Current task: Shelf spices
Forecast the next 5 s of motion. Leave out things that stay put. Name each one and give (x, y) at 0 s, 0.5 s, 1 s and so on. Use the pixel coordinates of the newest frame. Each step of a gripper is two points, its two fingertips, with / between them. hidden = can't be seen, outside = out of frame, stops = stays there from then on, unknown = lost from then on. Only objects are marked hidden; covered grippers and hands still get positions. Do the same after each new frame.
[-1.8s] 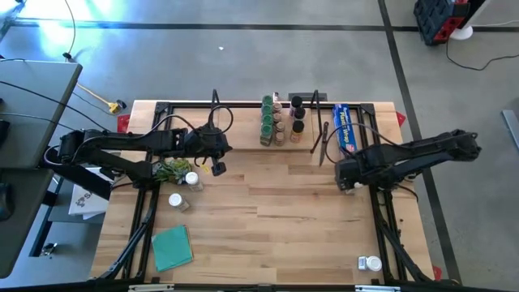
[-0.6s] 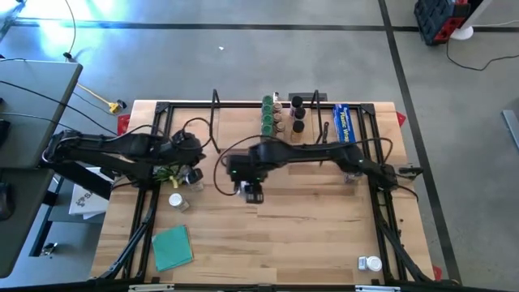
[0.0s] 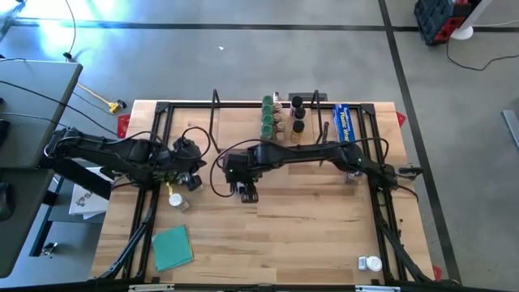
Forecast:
white-capped spice jar: (246, 190) (247, 190) (248, 189) (249, 189) hidden hidden (242, 198) (241, 193) (238, 188) stops
robot's left gripper: (207, 163)/(207, 163) (218, 170)/(219, 178) (219, 175)/(220, 184) (218, 176)/(220, 185) (214, 175)/(215, 184) (213, 175)/(215, 184) (219, 176)/(221, 186) (228, 181)/(229, 193) (231, 176)/(231, 193) (232, 173)/(230, 190) (236, 174)/(234, 189)
robot's right gripper: (242, 191)/(241, 179) (236, 189)/(235, 177) (235, 194)/(233, 182) (242, 193)/(239, 180) (248, 196)/(246, 183) (248, 201)/(247, 190) (241, 207)/(242, 197) (236, 201)/(238, 191) (233, 194)/(235, 184) stops

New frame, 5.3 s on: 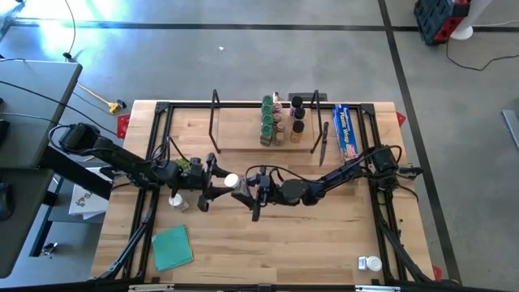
white-capped spice jar: (237, 185) (240, 148) (243, 125) (246, 112) (245, 109) stops
robot's left gripper: (236, 178)/(234, 189) (244, 151)/(245, 163) (244, 104)/(246, 113) (249, 101)/(251, 109) (245, 100)/(247, 109) (244, 99)/(247, 110) (238, 95)/(242, 107) (236, 95)/(240, 107) (225, 95)/(229, 108) (207, 158)/(202, 172) (194, 169)/(189, 182)
robot's right gripper: (231, 193)/(234, 181) (248, 197)/(253, 183) (256, 198)/(263, 184) (255, 197)/(263, 184) (255, 196)/(263, 183) (255, 197)/(262, 184) (255, 198)/(262, 184) (255, 198)/(262, 185) (255, 198)/(262, 184) (250, 195)/(257, 181) (250, 198)/(256, 184)

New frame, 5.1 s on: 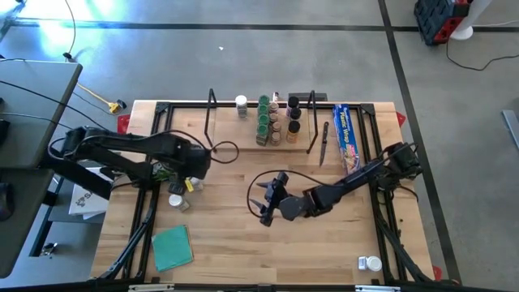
white-capped spice jar: (194, 182) (195, 181) (205, 180) (220, 178) (223, 178) (223, 178) (223, 175) (230, 152) (238, 127) (240, 123) (242, 120)
robot's left gripper: (194, 169)/(190, 182) (194, 175)/(190, 185) (203, 176)/(206, 186) (217, 172)/(223, 182) (215, 167)/(214, 182) (224, 168)/(221, 183) (224, 172)/(222, 183) (232, 147)/(231, 158) (235, 119)/(236, 129) (239, 114)/(240, 125) (242, 109)/(242, 121)

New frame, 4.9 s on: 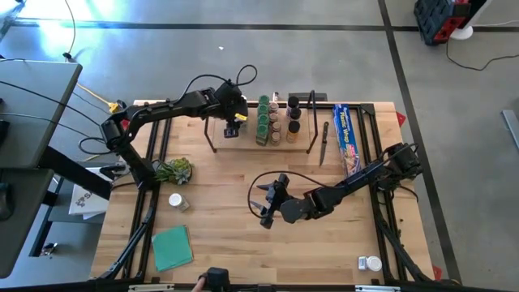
robot's left gripper: (242, 109)/(242, 121) (242, 106)/(243, 119) (241, 104)/(242, 119) (238, 101)/(239, 117) (211, 164)/(203, 180) (183, 186)/(171, 200) (183, 189)/(171, 202) (186, 193)/(178, 205) (202, 184)/(199, 195) (236, 137)/(234, 147) (239, 127)/(238, 138)

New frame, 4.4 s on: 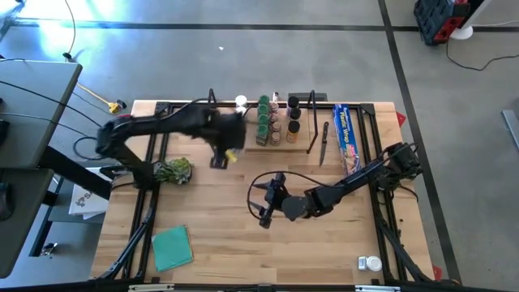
robot's left gripper: (233, 142)/(231, 152) (239, 129)/(237, 139) (240, 123)/(239, 134) (242, 116)/(241, 129) (244, 113)/(243, 127) (241, 136)/(241, 151) (241, 157)/(241, 171) (238, 160)/(238, 174) (238, 163)/(238, 176) (238, 163)/(238, 177) (222, 155)/(224, 169)
robot's right gripper: (247, 200)/(252, 185) (248, 204)/(253, 189) (248, 204)/(253, 189) (248, 204)/(253, 189) (248, 203)/(254, 188) (287, 216)/(289, 199) (354, 268)/(350, 250) (376, 278)/(375, 259) (376, 272)/(377, 255) (370, 270)/(371, 258) (315, 234)/(319, 225)

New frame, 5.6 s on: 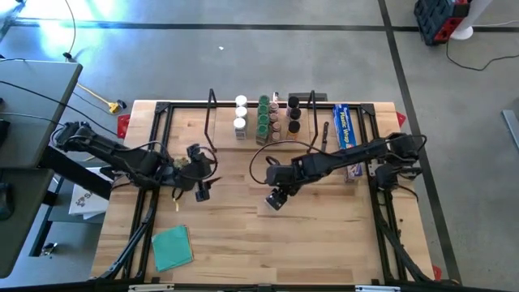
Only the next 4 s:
white-capped spice jar: (271, 200) (265, 203) (265, 203) (265, 203) (256, 203) (247, 204) (247, 205) (250, 207) (252, 208)
robot's left gripper: (219, 163)/(221, 177) (229, 184)/(229, 198) (232, 197)/(229, 211) (250, 212)/(248, 222) (247, 204)/(247, 212) (246, 195)/(246, 204) (235, 199)/(236, 208) (242, 201)/(242, 210) (249, 199)/(249, 214)
robot's right gripper: (275, 200)/(281, 194) (267, 199)/(275, 191) (267, 205)/(273, 194) (272, 216)/(276, 208) (261, 220)/(263, 212) (254, 208)/(257, 200) (258, 203)/(261, 196) (267, 205)/(270, 197) (266, 205)/(270, 198)

